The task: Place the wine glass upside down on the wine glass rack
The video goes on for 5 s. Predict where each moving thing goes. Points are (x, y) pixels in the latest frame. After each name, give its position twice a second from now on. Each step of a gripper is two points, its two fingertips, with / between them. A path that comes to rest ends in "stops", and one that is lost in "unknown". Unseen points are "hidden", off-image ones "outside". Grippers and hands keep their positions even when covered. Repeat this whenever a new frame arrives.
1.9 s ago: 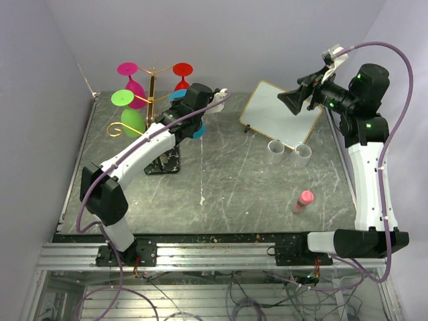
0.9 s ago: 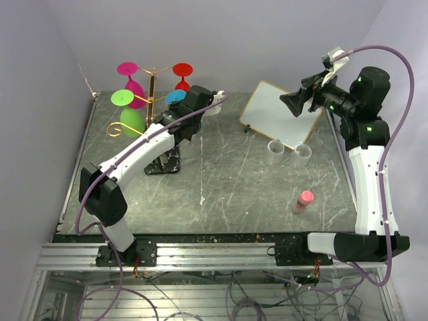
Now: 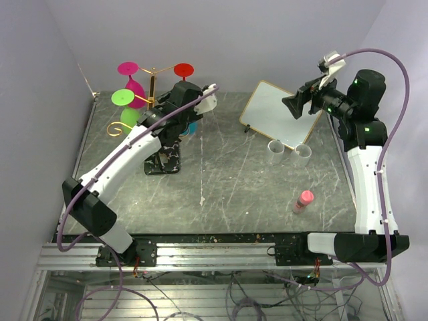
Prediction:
clear wine glass: (275, 153) (275, 153) (275, 153) (275, 153) (274, 153) (264, 141) (252, 116) (247, 93) (237, 78) (222, 86) (216, 89)
robot's left gripper: (165, 97)/(175, 114) (155, 97)/(171, 114) (144, 110)/(166, 127) (142, 114)/(164, 130) (141, 116)/(163, 132) (138, 117)/(161, 131) (141, 111)/(165, 122) (147, 96)/(170, 106) (160, 86)/(181, 91) (168, 88)/(186, 92) (173, 95)/(186, 97)
robot's right gripper: (283, 99)/(305, 84) (283, 121)/(304, 106) (280, 141)/(295, 128) (276, 147)/(283, 140) (278, 146)/(279, 145) (273, 134)/(274, 133) (265, 105)/(266, 103) (265, 81)/(267, 80) (258, 67)/(260, 66) (242, 73)/(243, 72) (236, 76)/(237, 75)

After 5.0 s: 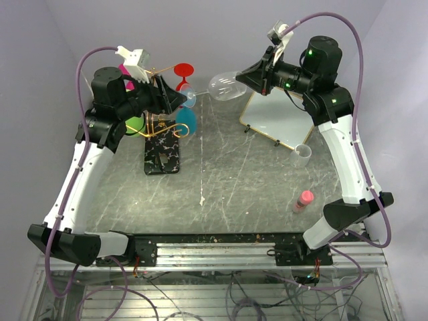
clear wine glass: (216, 89) (215, 90) (214, 91) (210, 93) (191, 93) (168, 110) (149, 145) (143, 145) (138, 145) (134, 142) (131, 137)
robot's left gripper: (172, 95)/(186, 97) (180, 98)/(187, 99) (185, 99)/(188, 100) (184, 98)/(184, 98) (161, 93)/(161, 93) (134, 96)/(134, 96) (114, 132)/(114, 132) (114, 138)/(114, 138) (118, 126)/(118, 126) (116, 119)/(116, 119) (108, 118)/(108, 118)
robot's right gripper: (236, 76)/(237, 75) (235, 77)/(236, 75) (234, 78)/(235, 76) (233, 83)/(236, 77) (236, 100)/(249, 72) (250, 114)/(262, 86) (250, 146)/(258, 120) (250, 169)/(256, 144) stops

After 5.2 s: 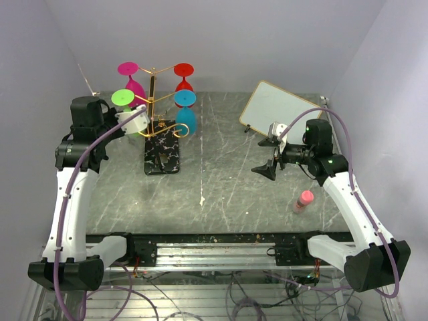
clear wine glass: (130, 137) (128, 140) (128, 144) (129, 149) (128, 152) (125, 148) (123, 143) stops
robot's left gripper: (106, 119)/(106, 119) (105, 125)/(105, 125) (110, 127)/(110, 127) (113, 129)/(113, 130) (115, 131)/(116, 133) (115, 133)/(117, 138) (112, 131)/(116, 143) (115, 119)/(128, 144) (107, 100)/(134, 117) stops
robot's right gripper: (252, 169)/(258, 144) (252, 169)/(259, 144) (252, 169)/(259, 144) (253, 168)/(259, 144) (253, 168)/(260, 144) (254, 167)/(261, 143) (256, 166)/(264, 142) (263, 155)/(276, 133) (290, 140)/(314, 129) (310, 144)/(327, 141) (308, 150)/(315, 149)

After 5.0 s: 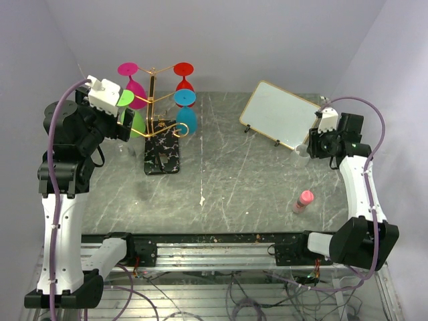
clear wine glass: (300, 156) (299, 157) (287, 154) (267, 145) (237, 138) (230, 120) (229, 117) (228, 118) (223, 120) (213, 121) (202, 131)
robot's left gripper: (104, 101)/(132, 115) (104, 102)/(133, 115) (106, 103)/(134, 115) (126, 105)/(150, 120) (160, 109)/(175, 119) (188, 120)/(199, 126) (197, 123)/(203, 125) (201, 125)/(202, 125) (196, 122)/(196, 122) (187, 119)/(187, 119) (171, 114)/(171, 114)
robot's right gripper: (308, 150)/(315, 149) (307, 152)/(309, 152) (298, 146)/(300, 146) (282, 131)/(282, 130) (250, 122)/(251, 121) (246, 105)/(247, 103) (246, 102)/(247, 100) (246, 103)/(247, 102) (243, 111)/(246, 105) (246, 122)/(253, 101) (255, 131)/(266, 106)

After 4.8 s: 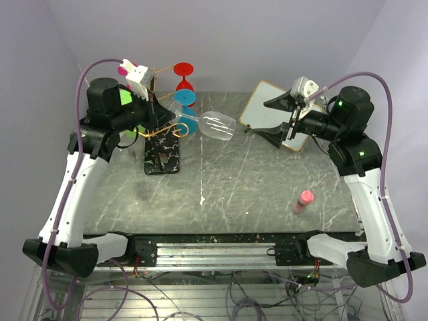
clear wine glass: (205, 122) (194, 147) (172, 162) (167, 159) (171, 153) (174, 148) (179, 146) (184, 146) (186, 146) (186, 148) (185, 151)
robot's left gripper: (175, 115)/(175, 115) (166, 126)/(166, 126) (151, 139)/(151, 139) (155, 130)/(155, 130) (165, 127)/(165, 127) (172, 125)/(172, 125) (178, 123)/(178, 123) (182, 124)/(182, 124) (184, 125)/(184, 125) (184, 128)/(184, 128) (183, 129)/(183, 129)
robot's right gripper: (253, 128)/(263, 104) (255, 136)/(266, 112) (253, 162)/(262, 141) (253, 168)/(262, 148) (256, 166)/(267, 146) stops

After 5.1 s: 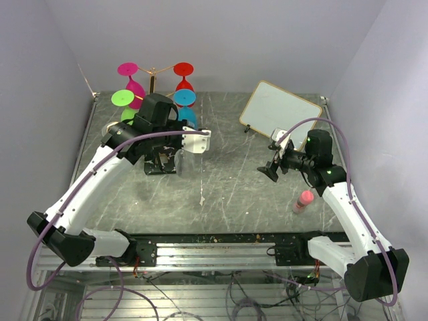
robot's left gripper: (182, 129)/(182, 129) (180, 131)/(180, 131) (177, 131)/(177, 131) (176, 132)/(175, 136) (175, 134)/(174, 140) (175, 133)/(174, 142) (175, 130)/(173, 143) (174, 126)/(172, 144) (163, 113)/(168, 140) (129, 98)/(152, 118) (101, 112)/(131, 120)
robot's right gripper: (258, 168)/(268, 147) (258, 168)/(268, 147) (258, 168)/(268, 147) (258, 168)/(268, 147) (258, 168)/(268, 148) (258, 168)/(269, 147) (259, 168)/(269, 147) (259, 168)/(270, 147) (260, 167)/(271, 147) (268, 155)/(286, 138) (285, 135)/(311, 126)

